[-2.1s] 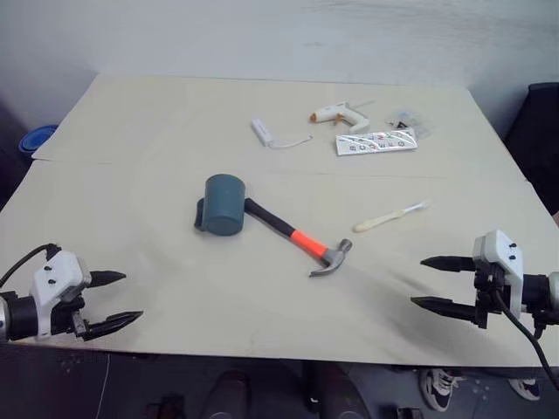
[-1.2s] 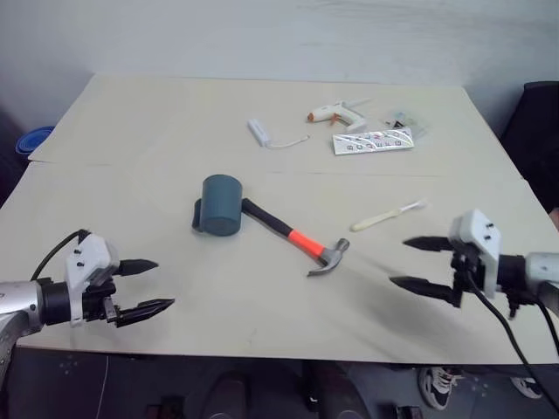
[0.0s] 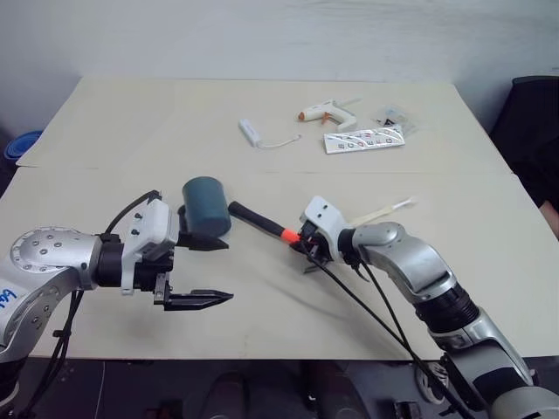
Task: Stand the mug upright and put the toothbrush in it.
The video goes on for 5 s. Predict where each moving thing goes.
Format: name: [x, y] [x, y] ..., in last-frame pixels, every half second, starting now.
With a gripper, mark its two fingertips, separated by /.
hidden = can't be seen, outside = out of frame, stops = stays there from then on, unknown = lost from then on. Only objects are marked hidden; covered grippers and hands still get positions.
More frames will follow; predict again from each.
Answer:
teal mug: [205, 207] [209, 204] [211, 203] [203, 206] [205, 206] [207, 205] [213, 204] [221, 202] [222, 195] [251, 175] [299, 205]
black and orange claw hammer: [294, 239] [356, 217] [458, 217] [481, 263] [497, 269] [513, 275] [519, 278] [522, 279] stops
cream and white toothbrush: [379, 214] [386, 215] [394, 219] [391, 222] [392, 223] [393, 223] [394, 223] [397, 224] stops
left gripper: [230, 247]/[234, 295] [238, 240]/[243, 288] [265, 233]/[266, 282] [265, 228]/[262, 271] [222, 220]/[219, 246] [179, 211]/[177, 221] [177, 208]/[175, 212] [204, 209]/[201, 214] [208, 205]/[206, 209] [229, 176]/[228, 180] [272, 182]/[278, 188]
right gripper: [300, 236]/[290, 245] [362, 215]/[351, 225] [463, 218]/[450, 226] [454, 256]/[444, 266] [398, 239]/[392, 260] [342, 222]/[340, 254] [311, 208]/[309, 244] [301, 205]/[297, 240] [308, 205]/[302, 239] [328, 198]/[318, 229] [354, 204]/[340, 232]

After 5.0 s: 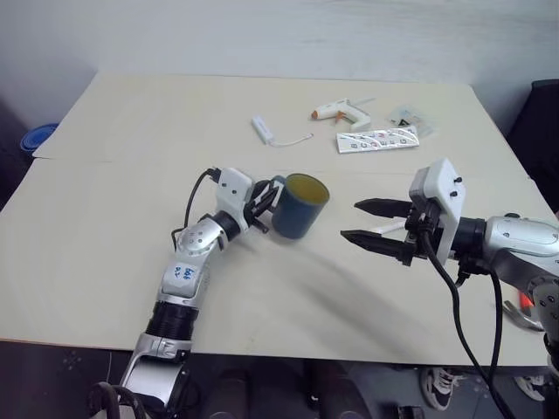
teal mug: [299, 205] [300, 212] [298, 212] [288, 212] [284, 213] [280, 213] [278, 213] [275, 213] [272, 214] [272, 214] [276, 213]
black and orange claw hammer: [526, 281] [526, 281] [524, 280] [516, 274] [512, 272] [509, 270] [506, 268] [502, 266] [499, 264] [500, 264] [506, 266]
cream and white toothbrush: [400, 224] [400, 224] [398, 224] [388, 221] [379, 223] [370, 225] [365, 225] [361, 223] [357, 222] [350, 197] [314, 145]
left gripper: [272, 182]/[278, 188] [238, 189]/[266, 214] [224, 204]/[236, 247] [252, 216]/[254, 269] [253, 212]/[255, 266] [254, 208]/[256, 262] [257, 207]/[259, 262] [257, 207]/[259, 261] [258, 206]/[260, 260] [245, 199]/[251, 250] [214, 179]/[229, 224]
right gripper: [354, 204]/[340, 232] [366, 208]/[350, 229] [404, 218]/[382, 223] [400, 207]/[395, 225] [395, 207]/[390, 226] [390, 208]/[385, 227] [386, 207]/[382, 225] [380, 206]/[379, 219] [375, 205]/[376, 213] [365, 173]/[363, 179] [321, 120]/[316, 124]

